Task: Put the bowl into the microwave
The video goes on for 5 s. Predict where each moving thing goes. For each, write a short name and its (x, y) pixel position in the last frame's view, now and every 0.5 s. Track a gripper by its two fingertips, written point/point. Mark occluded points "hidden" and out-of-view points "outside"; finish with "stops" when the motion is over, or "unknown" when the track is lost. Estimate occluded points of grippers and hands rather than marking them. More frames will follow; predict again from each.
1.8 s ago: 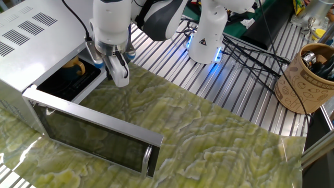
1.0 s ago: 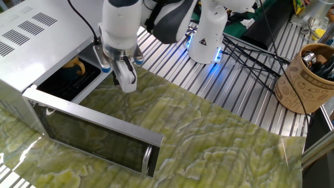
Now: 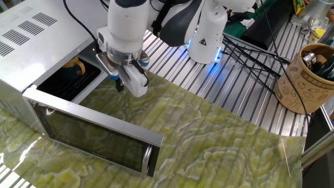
gripper: (119, 90)/(119, 90) (119, 90)/(119, 90) (129, 92)/(129, 92) (133, 92)/(133, 92) (132, 94)/(132, 94) (131, 95)/(131, 95) (133, 97)/(133, 97) (140, 101)/(140, 101) (137, 110)/(137, 110) (135, 112)/(135, 112) (136, 117)/(136, 117)

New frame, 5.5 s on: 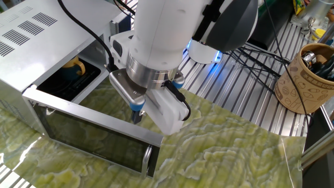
silver microwave door with dark window: (96, 134) (96, 134) (96, 134) (96, 134) (96, 134) (96, 134) (96, 134) (96, 134) (97, 130) (98, 126) (99, 118)
gripper: (135, 120)/(135, 120) (131, 125)/(131, 125) (129, 126)/(129, 126) (126, 132)/(126, 132) (123, 136)/(123, 136) (120, 137)/(120, 137) (117, 139)/(117, 139) (117, 139)/(117, 139) (118, 135)/(118, 135) (115, 126)/(115, 126) (111, 117)/(111, 117)

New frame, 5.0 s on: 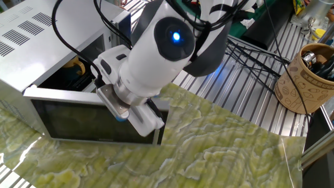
silver microwave door with dark window: (99, 118) (99, 110) (97, 105) (94, 101) (94, 100) (94, 100) (94, 101) (94, 101) (94, 100) (90, 95) (88, 92)
gripper: (111, 117)/(111, 117) (108, 109)/(108, 109) (103, 98)/(103, 98) (107, 92)/(107, 92) (104, 88)/(104, 88) (105, 87)/(105, 87) (107, 89)/(107, 89) (111, 89)/(111, 89) (121, 86)/(121, 86) (130, 72)/(130, 72) (121, 67)/(121, 67)

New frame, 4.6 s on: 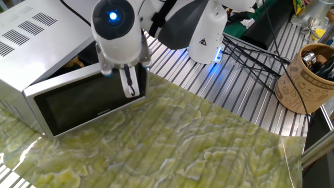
silver microwave door with dark window: (89, 94) (87, 92) (82, 88) (81, 86) stops
gripper: (129, 71)/(129, 71) (119, 66)/(119, 66) (109, 59)/(109, 59) (103, 55)/(103, 55) (109, 58)/(109, 58) (127, 65)/(127, 65) (132, 66)/(132, 66) (133, 67)/(133, 67) (135, 66)/(135, 66) (130, 59)/(130, 59) (130, 57)/(130, 57)

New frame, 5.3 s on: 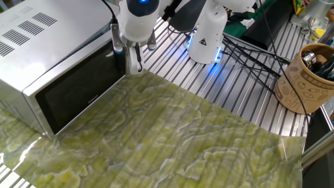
gripper: (130, 55)/(130, 55) (125, 50)/(125, 50) (119, 48)/(119, 48) (124, 49)/(124, 49) (131, 48)/(131, 48) (136, 47)/(136, 47) (135, 49)/(135, 49) (135, 52)/(135, 52) (132, 53)/(132, 53) (131, 52)/(131, 52) (137, 57)/(137, 57)

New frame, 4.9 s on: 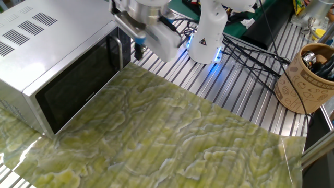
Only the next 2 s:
gripper: (136, 56)/(136, 56) (153, 69)/(153, 69) (165, 83)/(165, 83) (169, 93)/(169, 93) (165, 85)/(165, 85)

